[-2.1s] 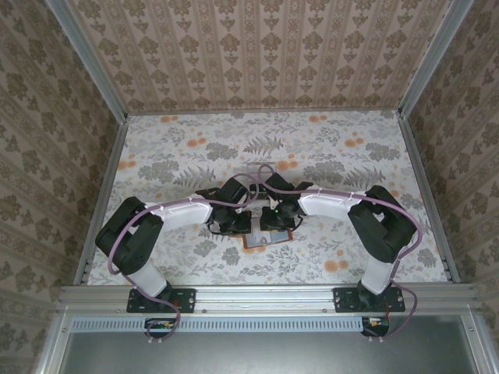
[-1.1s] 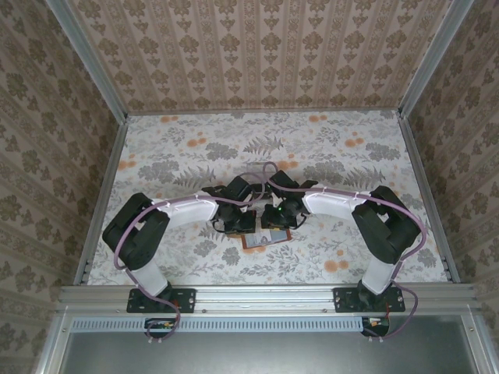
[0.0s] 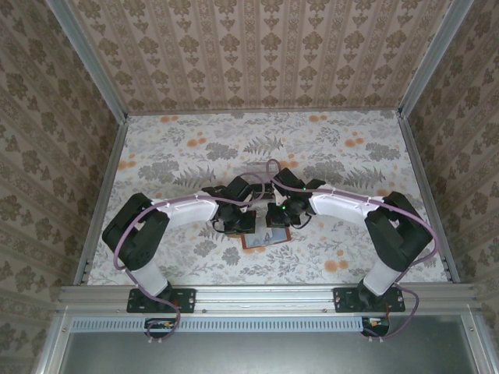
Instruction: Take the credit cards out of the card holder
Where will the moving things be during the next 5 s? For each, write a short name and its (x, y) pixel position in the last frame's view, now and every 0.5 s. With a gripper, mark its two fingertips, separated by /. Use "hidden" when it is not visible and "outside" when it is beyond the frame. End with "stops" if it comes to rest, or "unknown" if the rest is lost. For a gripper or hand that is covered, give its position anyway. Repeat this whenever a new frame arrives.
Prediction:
white patterned credit card: (266, 231) (272, 231) (273, 230) (273, 229) (273, 206) (273, 179) (268, 168) (264, 166) stops
robot's left gripper: (251, 232)/(252, 232) (249, 230)/(250, 230) (237, 232)/(237, 231) (239, 233)/(239, 233) (239, 233)/(239, 233) (238, 232)/(239, 232) (233, 229)/(234, 229) stops
robot's right gripper: (269, 225)/(270, 225) (274, 225)/(276, 225) (274, 226)/(276, 226) (273, 225)/(273, 225) (275, 206)/(275, 205) (274, 178)/(274, 177) (269, 163)/(269, 163) (266, 166)/(266, 165) (266, 170)/(266, 168) (265, 163)/(265, 160) (262, 160)/(262, 156)

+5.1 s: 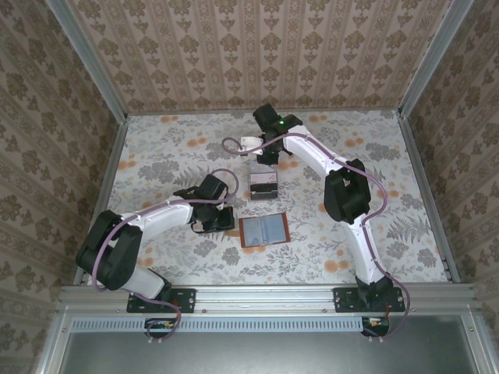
robot's left gripper: (231, 227)/(232, 227) (231, 227)/(232, 226) (233, 228)/(234, 228) (241, 228)/(241, 228) (244, 233)/(244, 233) stops
robot's right gripper: (262, 160)/(262, 156) (262, 162)/(262, 158) (262, 157)/(263, 153) (267, 169)/(272, 165) (265, 211)/(269, 210) (254, 233)/(258, 233) (251, 233)/(257, 234) (256, 232)/(269, 230) (269, 230)/(280, 228) (281, 230)/(283, 230) (285, 231)/(292, 229)

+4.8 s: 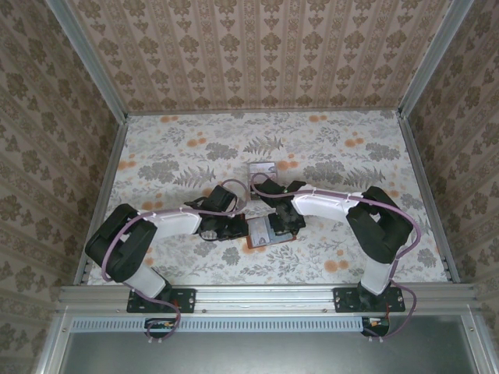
robot's right gripper: (283, 231)/(287, 230) (290, 230)/(297, 228) (275, 226)/(279, 226) (259, 228)/(263, 229) (260, 228)/(264, 229) (263, 228)/(268, 228) (268, 228)/(273, 228) (266, 225)/(271, 225) (266, 227)/(271, 228) stops

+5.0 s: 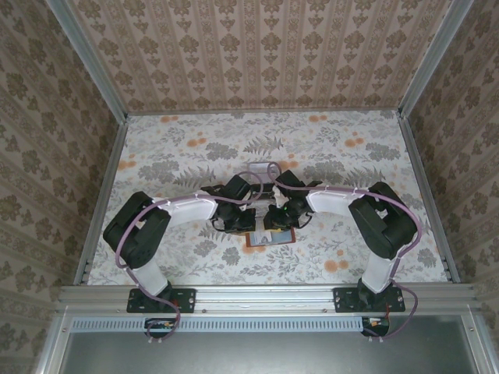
white patterned credit card: (263, 231) (263, 231) (274, 229) (276, 228) (275, 227) (281, 210) (277, 179) (267, 167) stops
robot's left gripper: (252, 230)/(252, 230) (252, 231)/(252, 230) (252, 230)/(252, 230) (252, 230)/(252, 230) (252, 230)/(252, 230) (251, 230)/(251, 230) (243, 222)/(244, 222) (223, 223)/(226, 222) (219, 223)/(223, 222) (217, 223)/(223, 221) (190, 201)/(215, 196)
robot's right gripper: (266, 229)/(270, 230) (268, 227)/(268, 227) (281, 224)/(281, 224) (279, 224)/(281, 224) (275, 224)/(276, 224) (283, 206)/(284, 206) (276, 174)/(276, 173) (268, 164)/(268, 163) (267, 164)/(267, 164) (268, 162)/(268, 156) (286, 171)/(300, 147)

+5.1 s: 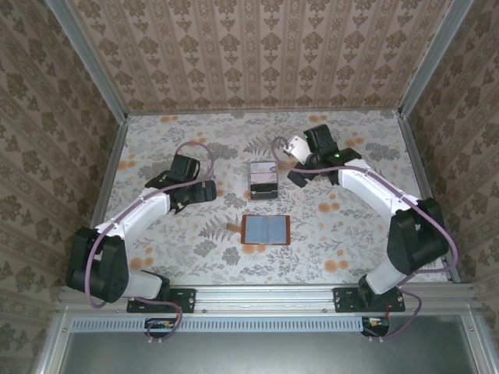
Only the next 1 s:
robot's left gripper: (182, 195)/(209, 192) (143, 187)/(171, 183) (139, 186)/(166, 180)
robot's right gripper: (294, 173)/(312, 151) (322, 188)/(347, 179) (333, 173)/(360, 172)

